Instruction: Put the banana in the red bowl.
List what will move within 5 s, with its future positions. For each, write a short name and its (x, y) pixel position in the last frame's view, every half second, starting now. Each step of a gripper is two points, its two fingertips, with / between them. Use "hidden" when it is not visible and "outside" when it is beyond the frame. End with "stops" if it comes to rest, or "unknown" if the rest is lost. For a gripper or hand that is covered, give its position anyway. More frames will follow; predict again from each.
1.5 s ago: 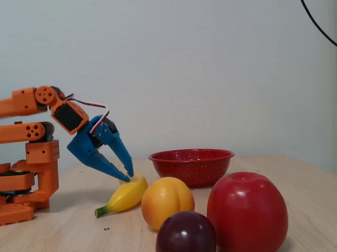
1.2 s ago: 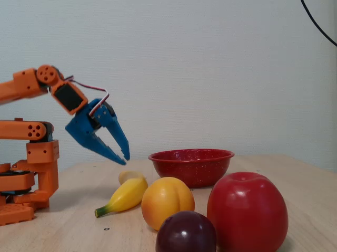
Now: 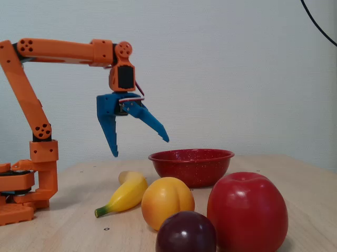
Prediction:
yellow banana: (126, 193) (126, 193) (126, 193) (126, 193) (126, 193) (127, 193) (127, 194) (127, 194) (126, 193) (116, 181) (100, 162)
blue robot gripper: (116, 156)/(168, 141) (109, 173)/(172, 158) (104, 184)/(173, 167) (104, 193)/(174, 175) (106, 197)/(175, 178) (110, 197)/(171, 182) (116, 196)/(166, 185) (121, 195)/(162, 189) (128, 193)/(159, 191) (120, 184)/(148, 185) (106, 169)/(131, 174)

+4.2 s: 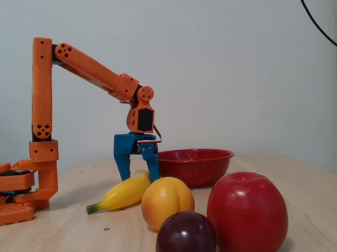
yellow banana: (126, 193) (110, 173) (104, 148) (129, 121) (166, 118) (185, 140) (187, 146) (188, 151) (187, 152) stops
blue robot gripper: (129, 193)/(158, 192) (115, 178)/(141, 181) (109, 154)/(135, 157) (131, 126)/(154, 119) (165, 128)/(182, 110) (183, 149)/(198, 132) (185, 154)/(202, 132) (184, 141)/(192, 131) (174, 125)/(178, 119) (159, 151)/(161, 145) (150, 164)/(152, 159)

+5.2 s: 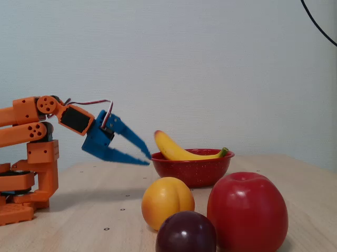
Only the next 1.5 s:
blue robot gripper: (149, 164)/(151, 159) (137, 180)/(140, 174) stops

